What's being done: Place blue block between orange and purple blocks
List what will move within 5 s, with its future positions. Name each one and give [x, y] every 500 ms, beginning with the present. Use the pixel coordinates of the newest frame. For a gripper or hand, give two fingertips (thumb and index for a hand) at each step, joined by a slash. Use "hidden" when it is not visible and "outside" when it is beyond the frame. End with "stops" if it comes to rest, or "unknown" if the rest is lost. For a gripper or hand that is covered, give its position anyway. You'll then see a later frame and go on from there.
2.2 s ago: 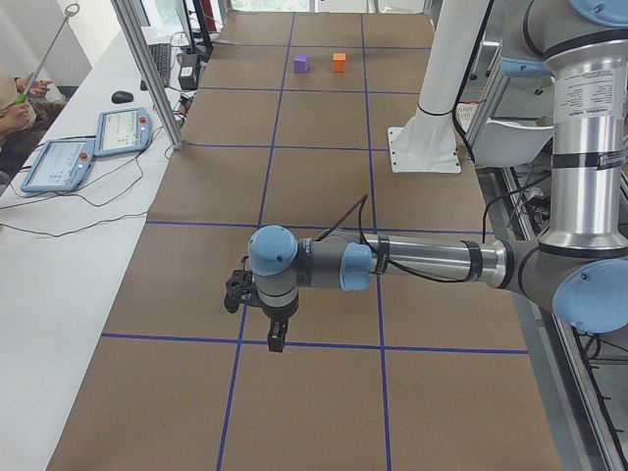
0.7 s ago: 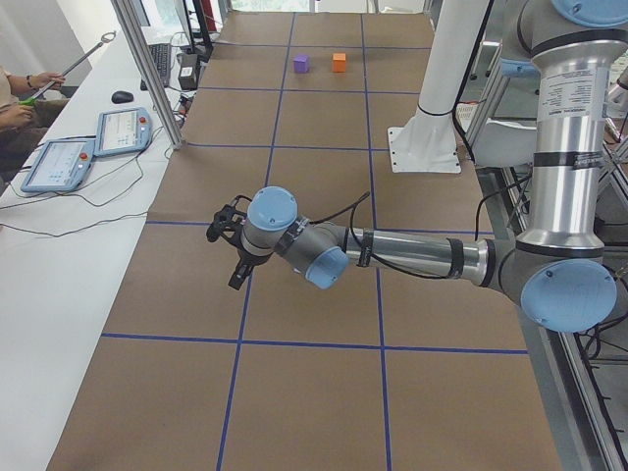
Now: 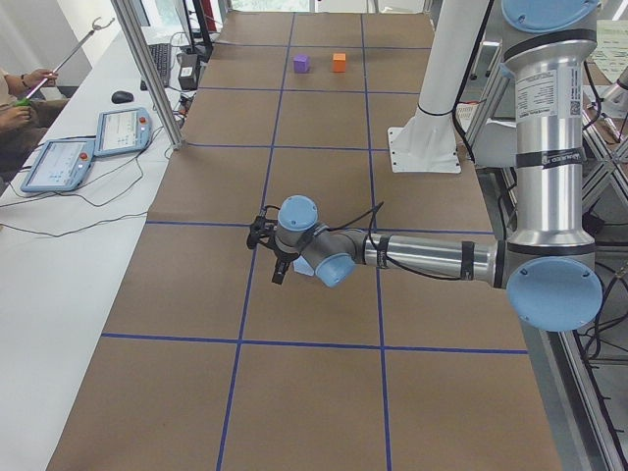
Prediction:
light blue block: [305, 262] [305, 261] [305, 260] [305, 254] [306, 204] [307, 154] [310, 139] [311, 140] [313, 144] stops
hand on the left: [27, 106]/[32, 111] [35, 103]/[41, 110] [43, 99]/[50, 109] [50, 98]/[56, 110] [35, 120]/[39, 129] [21, 141]/[22, 148] [10, 151]/[11, 158] [12, 150]/[10, 158] [18, 146]/[11, 155] [24, 145]/[15, 155] [29, 144]/[20, 155]
hand on the right: [49, 72]/[57, 77] [43, 80]/[50, 85] [37, 88]/[43, 93] [33, 95]/[38, 100] [47, 93]/[52, 98] [61, 90]/[66, 96] outside outside [50, 84]/[58, 89] [60, 84]/[68, 89] [68, 83]/[76, 88]
robot's left gripper: [278, 277]/[288, 251] [293, 266]/[304, 243] [301, 271]/[312, 250] [303, 264]/[310, 250] [295, 215]/[300, 204] [306, 160]/[309, 150] [311, 142]/[312, 134] [313, 144]/[314, 131] [299, 133]/[303, 119] [278, 145]/[287, 131] [285, 194]/[293, 178]
robot's right gripper: [321, 3]/outside [321, 3]/outside [321, 4]/outside [321, 4]/outside [321, 4]/outside [321, 4]/outside [321, 4]/outside [321, 4]/outside [318, 4]/outside [316, 12]/[307, 13] [311, 56]/[305, 55]

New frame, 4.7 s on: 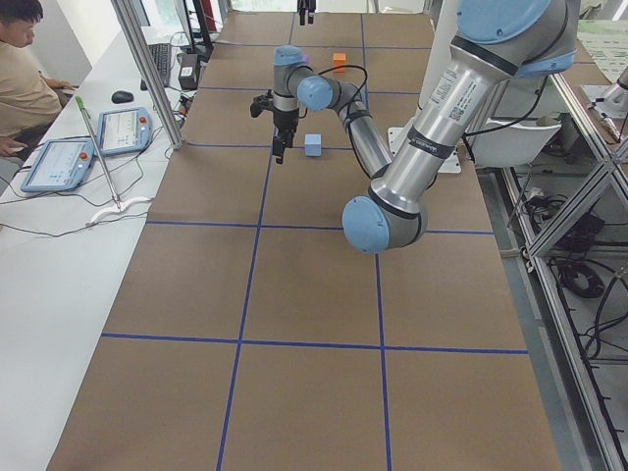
light blue block: [313, 145] [313, 145] [313, 145] [313, 145] [313, 145] [313, 145] [310, 125] [303, 88] [302, 60] [310, 49] [316, 49]
hand on the left: [27, 145]/[18, 156] [31, 144]/[22, 154] [35, 142]/[26, 153] [38, 140]/[31, 151] [41, 140]/[36, 148] [34, 147]/[26, 158] [32, 149]/[23, 161] [35, 146]/[26, 158] [38, 144]/[29, 155] [41, 144]/[32, 152] [43, 142]/[36, 150]
robot's left gripper: [280, 165]/[289, 150] [284, 213]/[293, 197] [275, 264]/[288, 242] [272, 329]/[289, 297] [273, 338]/[290, 305] [274, 338]/[291, 305] [275, 339]/[292, 306] [278, 343]/[291, 308] [279, 345]/[286, 309] stops
robot's right gripper: [312, 28]/[304, 29] [315, 78]/[310, 74] [321, 114]/[317, 103] [315, 135]/[312, 121] [315, 145]/[313, 130] [314, 153]/[313, 139] [313, 151]/[312, 142] [303, 106]/[302, 99] [303, 62]/[302, 56] [314, 51]/[313, 45] [316, 58]/[315, 53]

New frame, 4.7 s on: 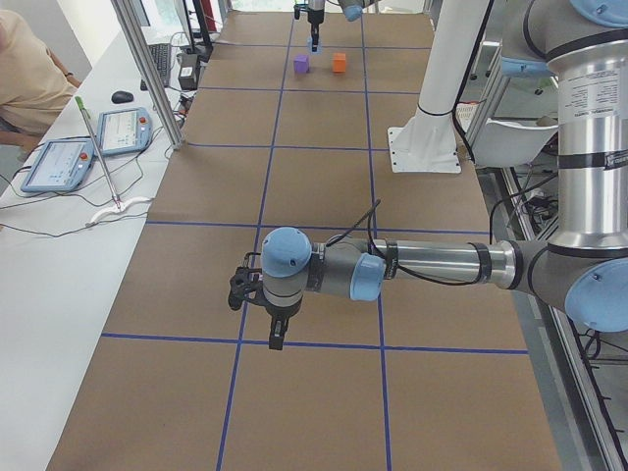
light blue block: [314, 44] [317, 53] [320, 62] stops
hand on the left: [42, 143]/[33, 151] [44, 141]/[37, 149] [47, 139]/[41, 147] [48, 121]/[47, 130] [50, 100]/[52, 109] [56, 91]/[63, 98] [65, 88]/[74, 93] stops
robot's left gripper: [278, 342]/[285, 306] [276, 341]/[284, 306] [275, 341]/[284, 306] [275, 341]/[284, 306] [276, 342]/[284, 306] [277, 343]/[285, 307] [282, 354]/[289, 318] [286, 362]/[292, 325] stops
robot's right gripper: [316, 54]/[315, 48] [317, 63]/[317, 58] [320, 69]/[320, 63] [320, 68]/[319, 59] [315, 45]/[312, 36] [317, 18]/[314, 9] [321, 14]/[319, 5] stops

